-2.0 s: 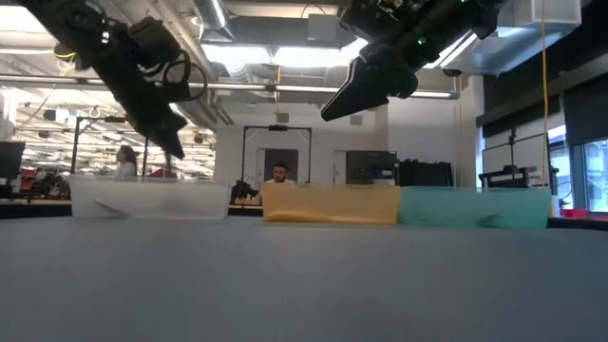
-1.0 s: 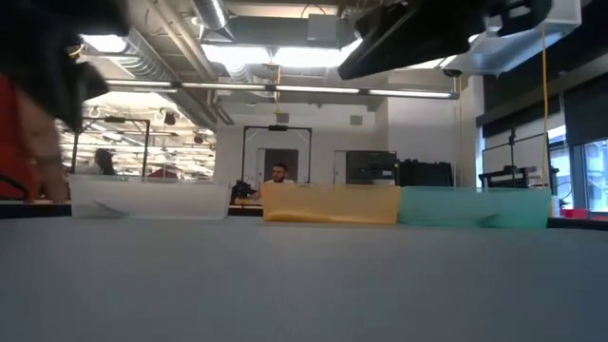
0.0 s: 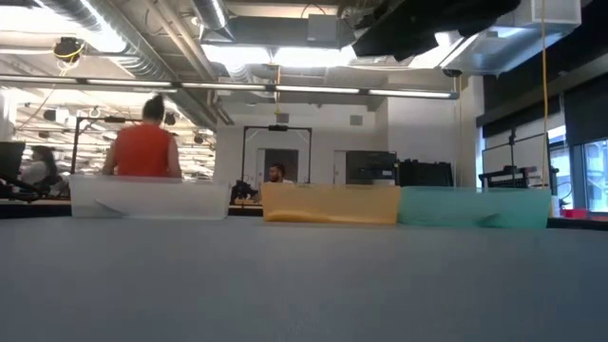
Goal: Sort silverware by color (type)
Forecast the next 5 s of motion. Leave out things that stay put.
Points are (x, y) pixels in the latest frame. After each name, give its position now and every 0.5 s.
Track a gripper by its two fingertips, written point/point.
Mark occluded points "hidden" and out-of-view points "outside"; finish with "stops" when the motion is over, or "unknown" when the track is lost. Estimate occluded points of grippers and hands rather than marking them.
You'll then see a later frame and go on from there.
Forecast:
gold knife: hidden hidden hidden (198, 115) (289, 124) (299, 150) hidden hidden hidden hidden hidden
robot's left gripper: outside outside (98, 103)/(92, 102) (243, 100)/(242, 101) (299, 109)/(300, 110) (301, 150)/(303, 150) (296, 157)/(299, 161) (262, 122)/(257, 120) outside outside outside
robot's right gripper: (378, 38)/(358, 52) (374, 44)/(356, 58) (397, 101)/(385, 100) (400, 129)/(395, 127) (396, 115)/(397, 109) (388, 132)/(391, 128) (384, 135)/(386, 134) (383, 96)/(379, 102) (416, 33)/(401, 51) outside/(412, 24) (430, 4)/(410, 30)

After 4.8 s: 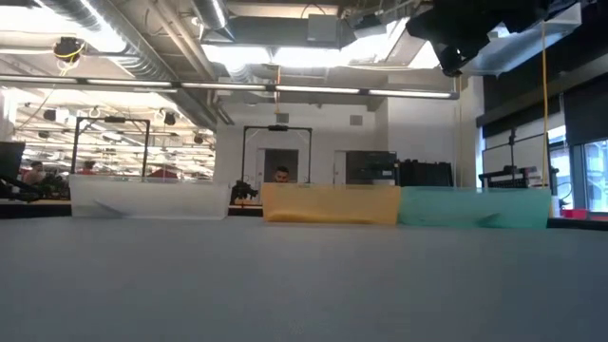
gold spoon: hidden hidden (19, 68) (197, 84) (261, 78) (268, 76) (267, 76) (266, 77) (272, 76) (316, 74) (423, 110)
robot's left gripper: outside outside outside (256, 11)/(253, 9) (273, 26)/(272, 24) (278, 28)/(278, 27) (278, 29)/(277, 27) (278, 29)/(277, 28) (278, 30)/(277, 28) (265, 66)/(262, 58) (255, 84)/(252, 77)
robot's right gripper: (430, 4)/(410, 30) (431, 1)/(411, 28) outside/(383, 7) (370, 26)/(362, 56) (306, 66)/(310, 81) (258, 62)/(266, 73) (259, 63)/(259, 64) (258, 63)/(259, 65) (259, 71)/(259, 72) (309, 64)/(309, 64) (424, 113)/(424, 113)

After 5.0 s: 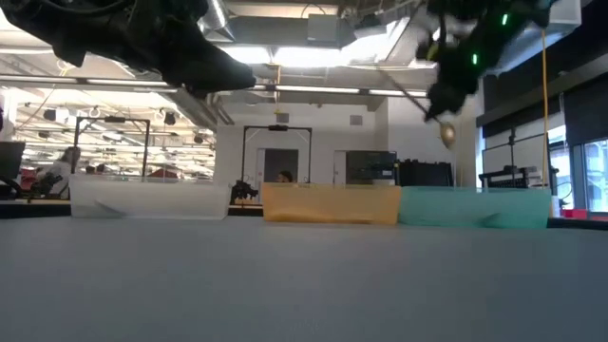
gold spoon: (423, 110) (458, 165) (476, 206) (481, 218) stops
robot's left gripper: (255, 84)/(252, 77) (258, 77)/(256, 70) (259, 75)/(257, 68) (241, 81)/(240, 78) (179, 103)/(178, 102) (166, 102)/(166, 102) (161, 101)/(161, 101) stops
robot's right gripper: (424, 113)/(424, 113) (464, 170)/(464, 170) (457, 161)/(465, 155) (393, 127)/(394, 129) (422, 120)/(421, 121) (460, 113)/(460, 113) (471, 103)/(471, 103) (467, 112)/(467, 112) stops

